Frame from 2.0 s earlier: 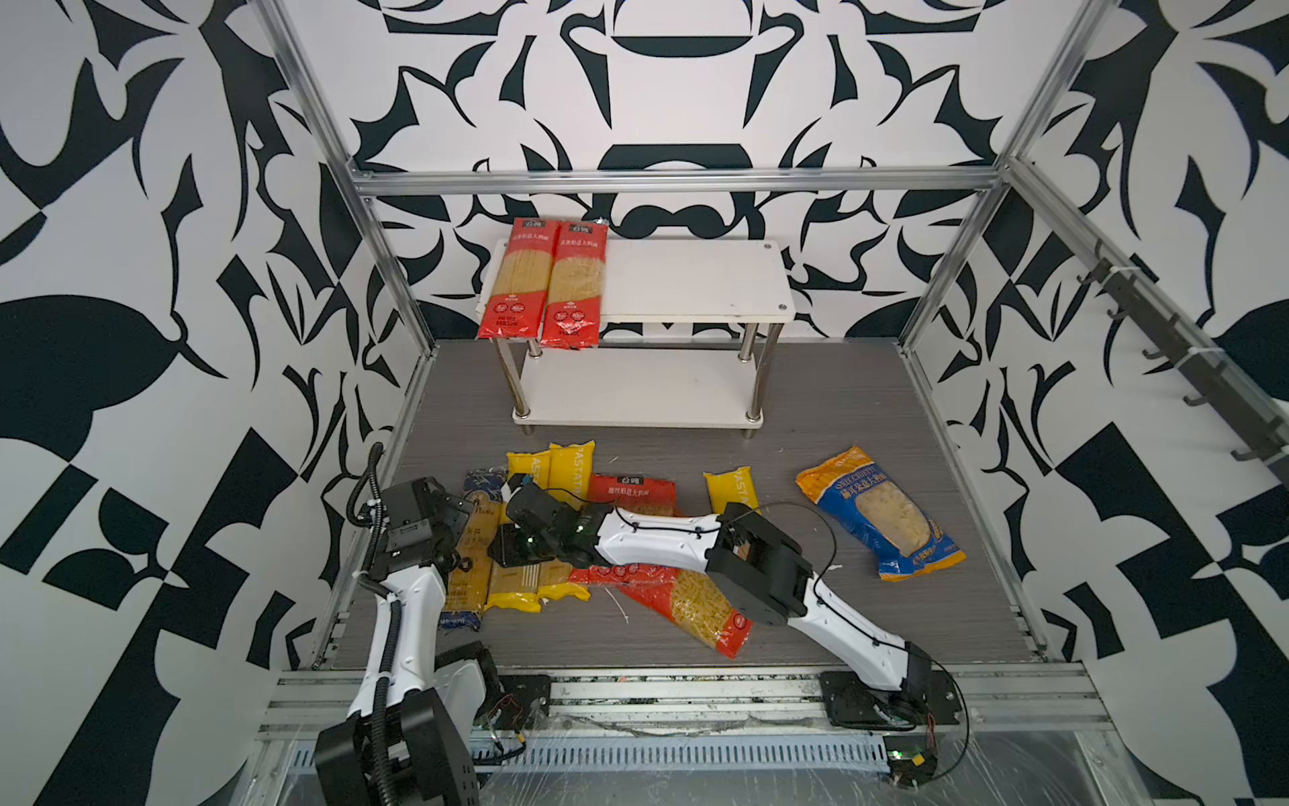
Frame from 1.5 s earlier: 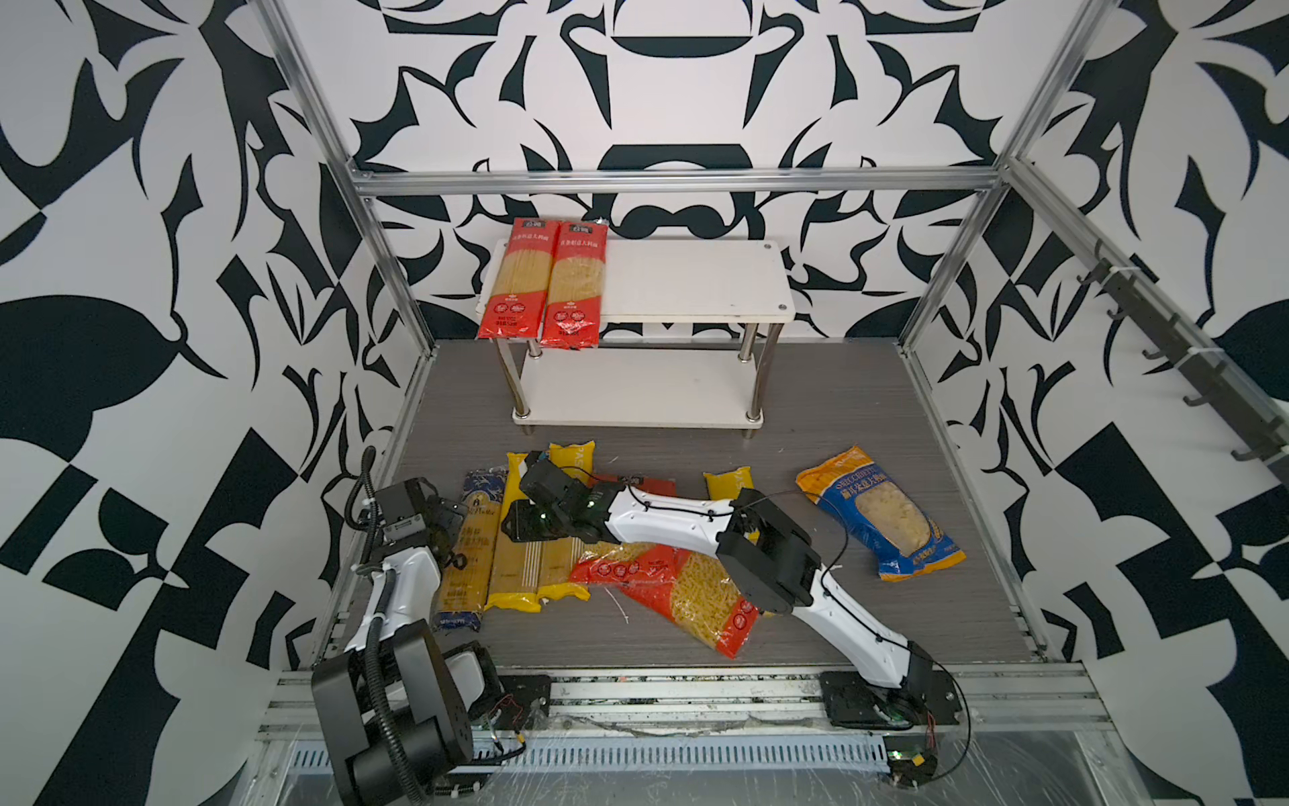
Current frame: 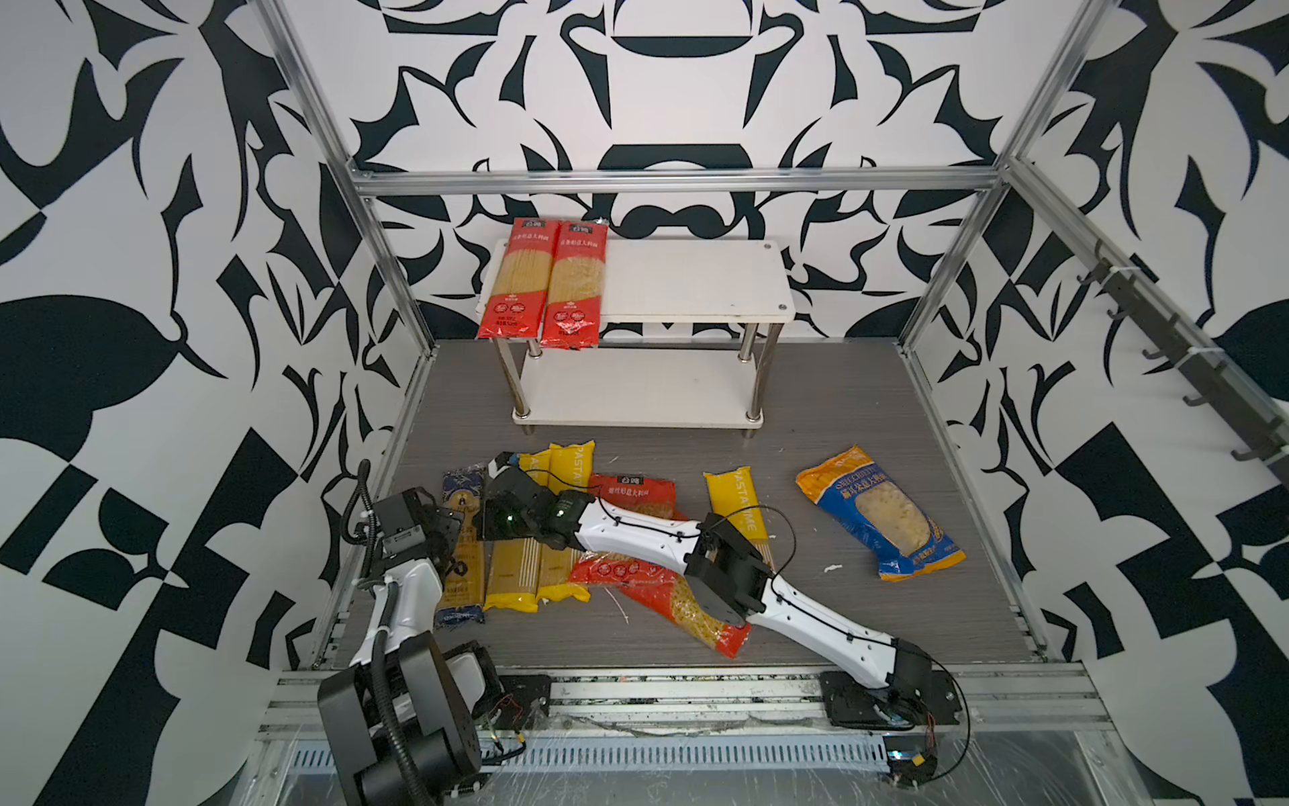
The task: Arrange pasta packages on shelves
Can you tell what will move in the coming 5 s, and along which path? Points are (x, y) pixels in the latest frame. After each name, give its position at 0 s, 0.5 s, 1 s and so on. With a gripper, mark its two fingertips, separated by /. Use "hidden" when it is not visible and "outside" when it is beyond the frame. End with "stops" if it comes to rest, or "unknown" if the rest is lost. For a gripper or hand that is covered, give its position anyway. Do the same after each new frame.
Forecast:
blue spaghetti pack: (463, 546) (475, 546) (520, 528) (600, 530) (629, 523) (637, 522) (640, 522) (647, 522) (650, 511) (649, 494) (643, 459)
robot's left gripper: (433, 558)/(447, 516) (405, 522)/(423, 478) (417, 514)/(437, 472) (517, 525)/(544, 495) (576, 546)/(605, 527) (600, 556)/(630, 540) (599, 558)/(629, 543) (588, 494)/(619, 483) (633, 462)/(649, 456) (642, 436)/(647, 433) (621, 388)/(626, 385)
robot's right gripper: (476, 521)/(477, 521) (491, 518)/(492, 518) (531, 504)/(531, 504) (636, 519)/(636, 519) (652, 516)/(663, 524) (645, 503)/(660, 515) (636, 503)/(640, 505) (651, 501)/(654, 502) (649, 495)/(649, 494) (649, 481)/(649, 480) (670, 498)/(671, 494)

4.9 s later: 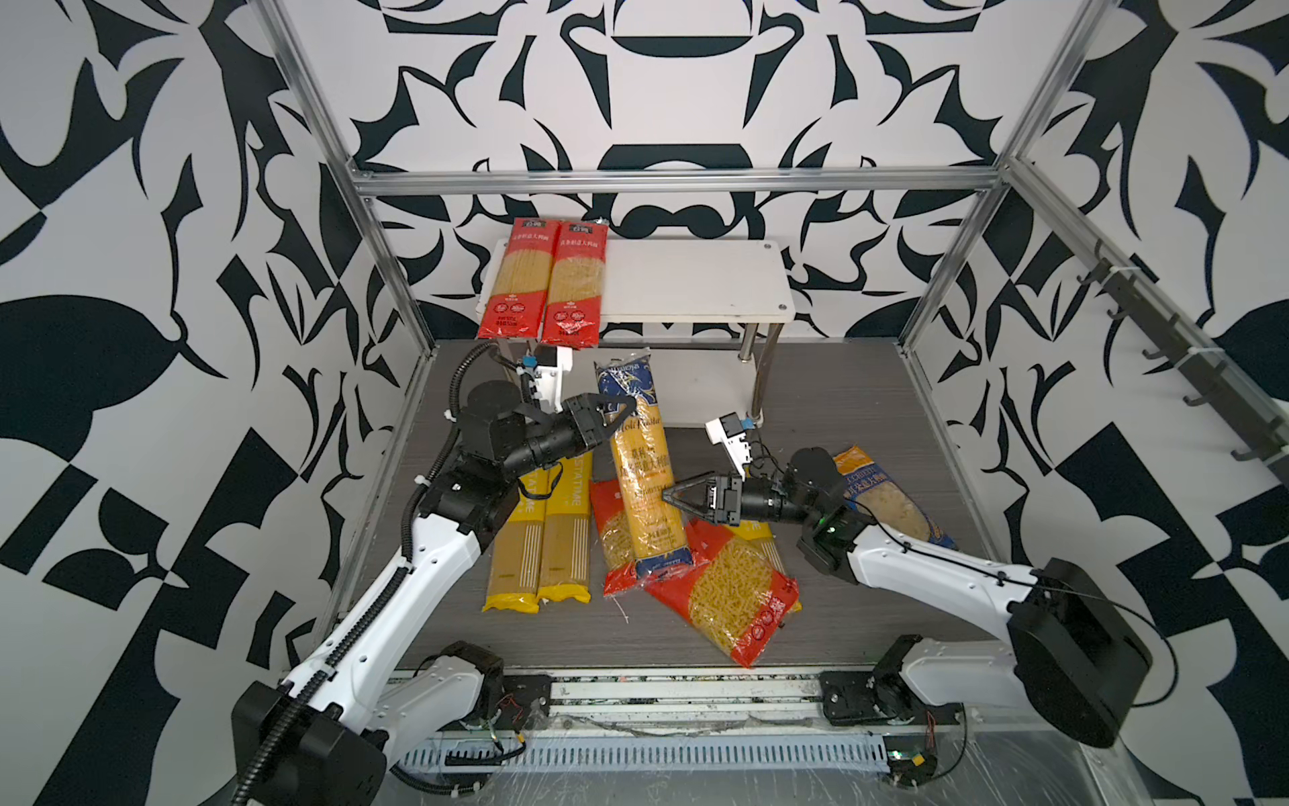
blue spaghetti pack: (644, 467) (638, 434) (630, 409) (625, 349) (624, 294) (626, 284) stops
robot's left gripper: (628, 404)/(633, 401) (617, 371)/(622, 367) (608, 357)/(618, 346) (576, 345)/(594, 331) (552, 407)/(574, 394) (550, 447)/(572, 432) (552, 449)/(573, 433) (555, 452)/(575, 436) (548, 458)/(570, 442) (558, 504)/(586, 489) (527, 531)/(558, 511)
robot's right gripper: (665, 493)/(665, 490) (670, 493)/(669, 490) (665, 483)/(664, 483) (646, 411)/(646, 412) (630, 342)/(631, 344) (624, 313)/(628, 323) (640, 321)/(643, 332) (632, 321)/(633, 324) (647, 343)/(654, 358) (655, 461)/(665, 467) (580, 543)/(590, 544)

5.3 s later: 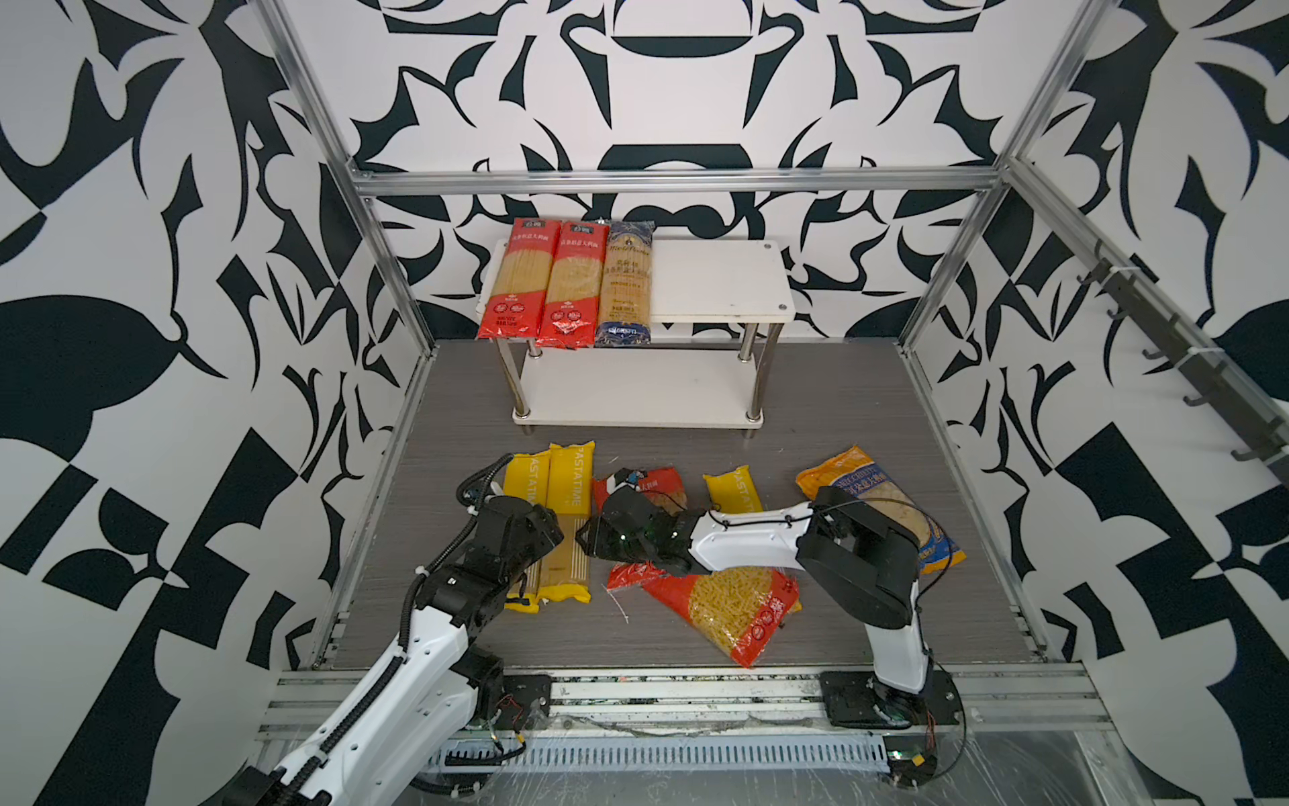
yellow spaghetti pack: (566, 522) (565, 521) (573, 525) (629, 539) (662, 539) (663, 535) (667, 524) (677, 503) (686, 468) (686, 457) (684, 423)
small red macaroni bag: (648, 526) (657, 512) stops
robot's left gripper: (523, 535)/(553, 514) (530, 534)/(559, 513) (530, 531)/(558, 510) (545, 519)/(572, 500) (625, 534)/(649, 524) (639, 526)/(652, 519) (611, 505)/(634, 494) (638, 467)/(660, 462) (668, 439)/(685, 437) (683, 415)/(692, 414) (684, 387)/(690, 386)
robot's right gripper: (581, 533)/(602, 536) (576, 514)/(593, 518) (574, 514)/(575, 514) (636, 531)/(636, 531) (677, 519)/(687, 522) (665, 521)/(674, 524) (672, 515)/(673, 515) (680, 492)/(680, 492) (692, 454)/(692, 454) (696, 443)/(695, 443) (712, 454)/(710, 449)

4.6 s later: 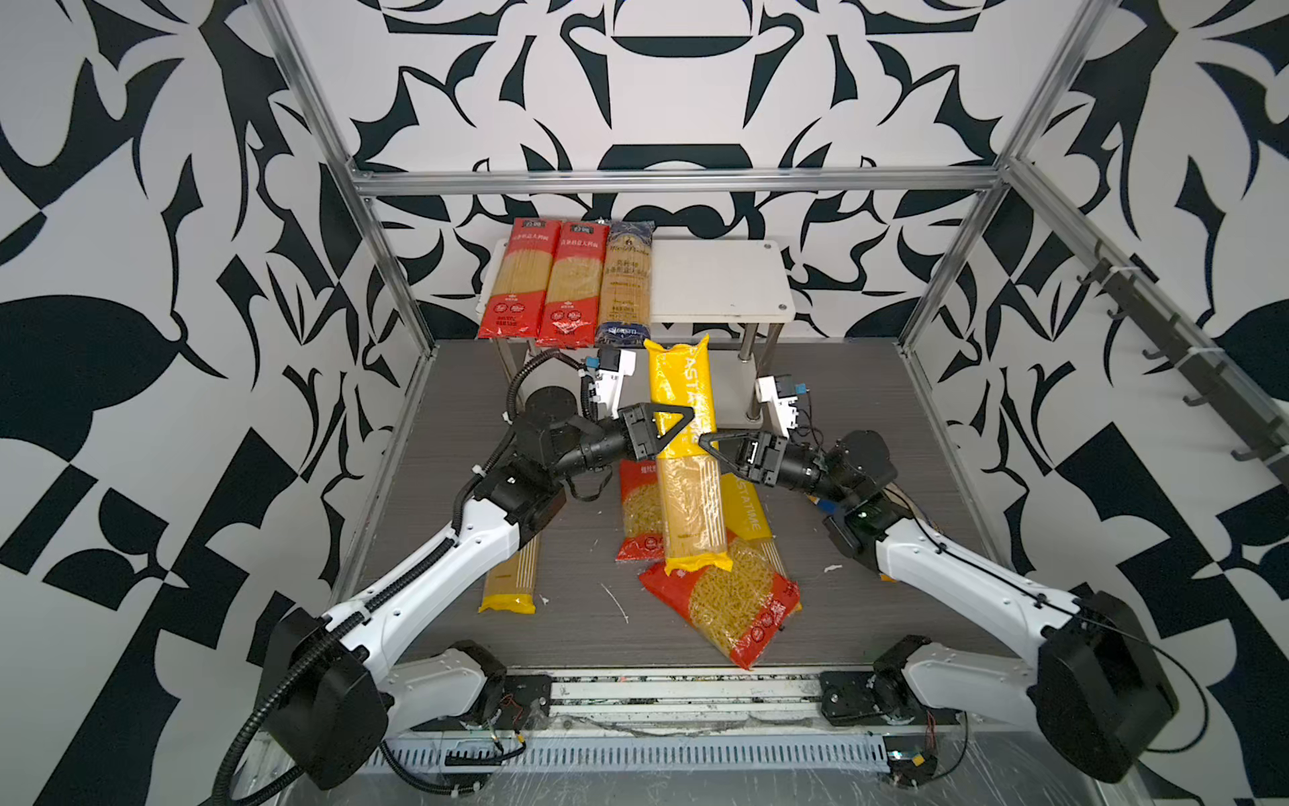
yellow spaghetti pack: (687, 455) (683, 415) (680, 388) (678, 355) (678, 319) (677, 282) stops
robot's left gripper: (685, 412)/(692, 412) (678, 373)/(684, 372) (670, 343)/(677, 340) (653, 314)/(674, 303) (574, 316)/(609, 305) (542, 397)/(578, 384) (540, 406)/(576, 393) (537, 405)/(573, 392) (530, 407)/(568, 394) (476, 417)/(521, 399) (465, 509)/(497, 477)
robot's right gripper: (701, 440)/(699, 440) (711, 460)/(710, 455) (705, 460)/(704, 456) (696, 429)/(696, 429) (695, 353)/(695, 355) (685, 316)/(686, 319) (685, 311)/(686, 314) (676, 305)/(676, 308) (664, 304)/(665, 308) (680, 312)/(683, 333) (660, 431)/(671, 442)

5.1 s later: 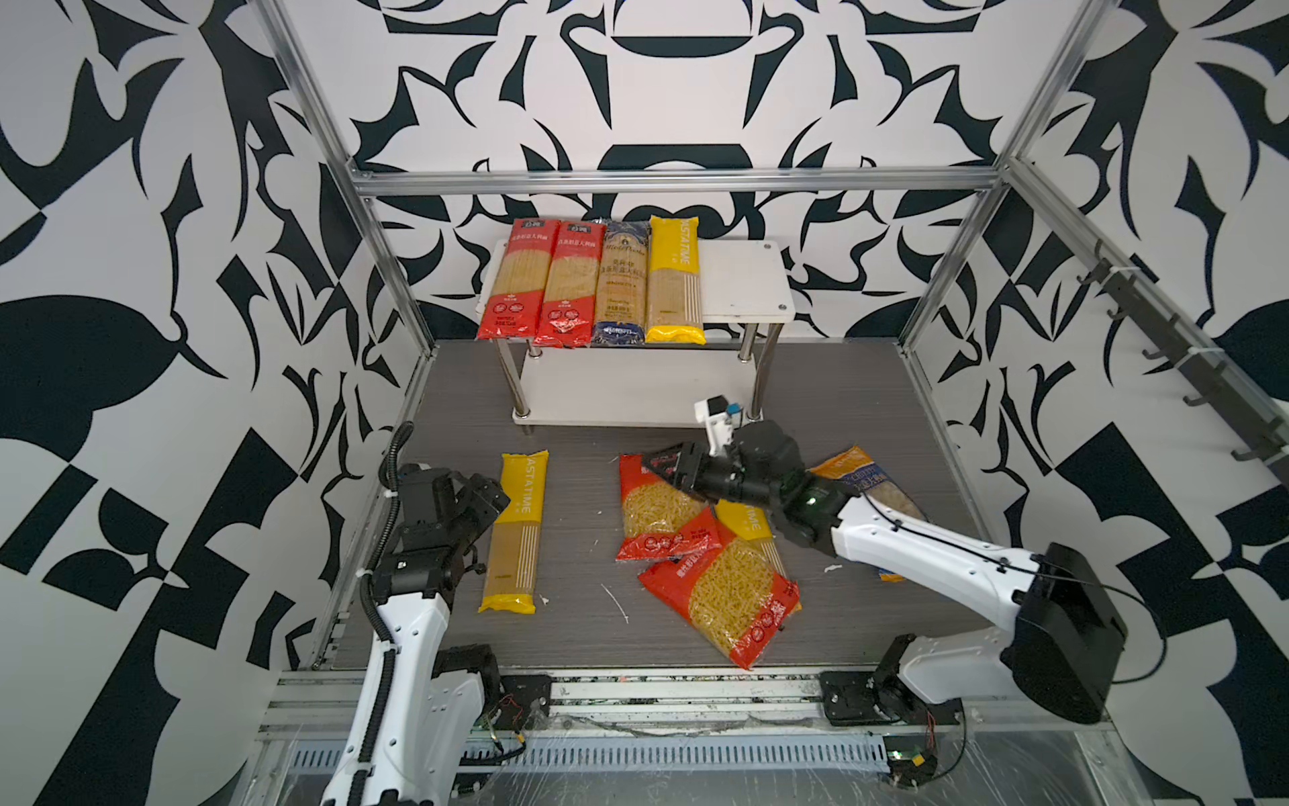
yellow spaghetti pack: (516, 532) (516, 532) (518, 532) (521, 530) (607, 528) (675, 528) (682, 527) (684, 519) (702, 480) (723, 434) (723, 407)
robot's left gripper: (464, 517)/(495, 484) (472, 540)/(499, 505) (490, 546)/(511, 513) (493, 543)/(512, 509) (495, 514)/(514, 483) (590, 525)/(617, 507) (627, 536)/(647, 524) (629, 504)/(652, 492) (668, 485)/(691, 479) (707, 467)/(723, 469) (729, 451)/(738, 454)
robot's right gripper: (642, 460)/(655, 467) (573, 536)/(591, 538) (535, 528)/(553, 534) (527, 524)/(529, 525) (595, 535)/(596, 535) (689, 522)/(691, 522) (679, 518)/(686, 521) (685, 511)/(687, 511) (718, 476)/(719, 476) (748, 426)/(748, 426) (735, 395)/(735, 394)

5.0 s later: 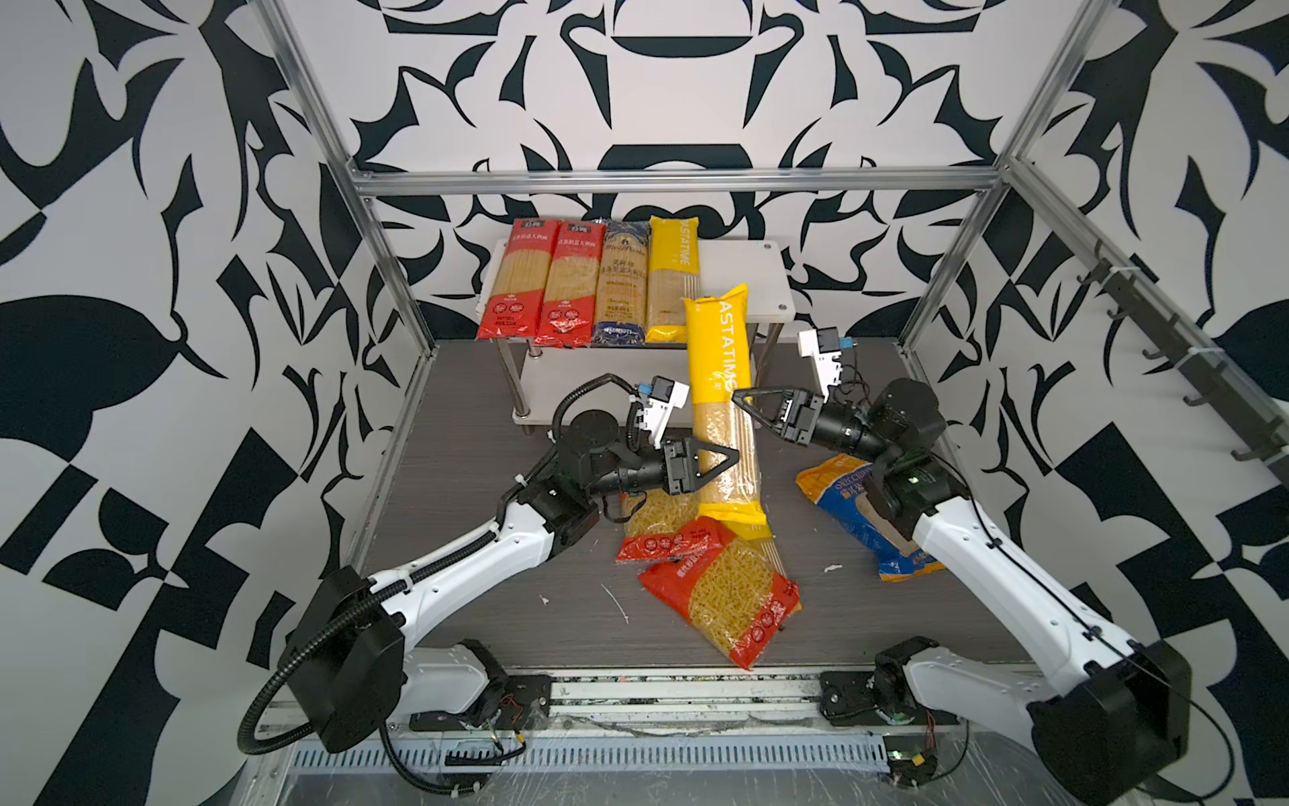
yellow spaghetti pack: (723, 407) (717, 393) (723, 359) (731, 348) (737, 322) (735, 290) (731, 288) stops
robot's left gripper: (729, 451)/(738, 454) (724, 437)/(731, 437) (734, 406)/(741, 404) (739, 389)/(752, 385) (696, 373)/(720, 369) (639, 420)/(667, 420) (642, 425)/(669, 423) (645, 427)/(672, 424) (645, 427)/(671, 423) (642, 441)/(669, 437) (634, 491)/(664, 486)
robot's right gripper: (735, 395)/(735, 394) (755, 441)/(758, 434) (748, 447)/(754, 443) (743, 413)/(742, 414) (749, 374)/(748, 377) (736, 325)/(736, 330) (744, 328)/(745, 341) (737, 327)/(737, 329) (727, 316)/(729, 328) (765, 365)/(766, 384) (760, 461)/(770, 474)

